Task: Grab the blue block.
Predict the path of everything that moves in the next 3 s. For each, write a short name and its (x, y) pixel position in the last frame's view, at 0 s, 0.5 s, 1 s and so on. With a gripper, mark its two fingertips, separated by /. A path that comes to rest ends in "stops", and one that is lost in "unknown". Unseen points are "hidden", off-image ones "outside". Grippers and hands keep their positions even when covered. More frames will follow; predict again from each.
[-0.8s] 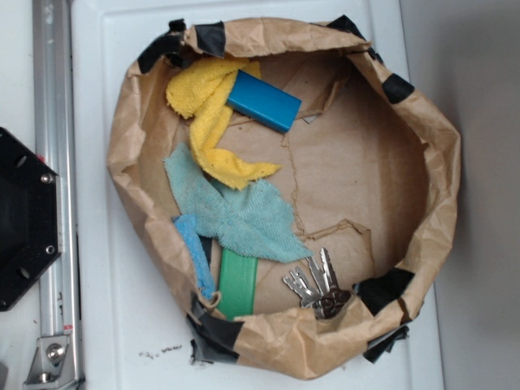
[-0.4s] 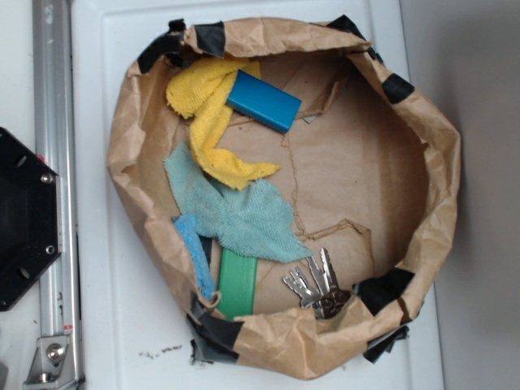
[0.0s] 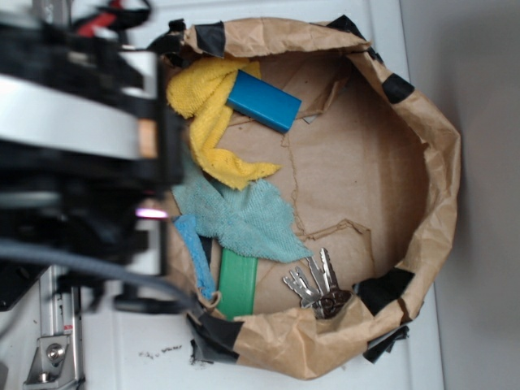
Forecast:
blue block: (263, 101) hidden hidden (263, 101) (266, 101) (258, 106) (251, 134)
robot's right gripper: (164, 136)/(156, 256) (284, 110)/(265, 196) (271, 95)/(247, 166) (285, 95)/(263, 164) (300, 90)/(278, 146) (290, 87)/(272, 135) (278, 105)/(276, 163)

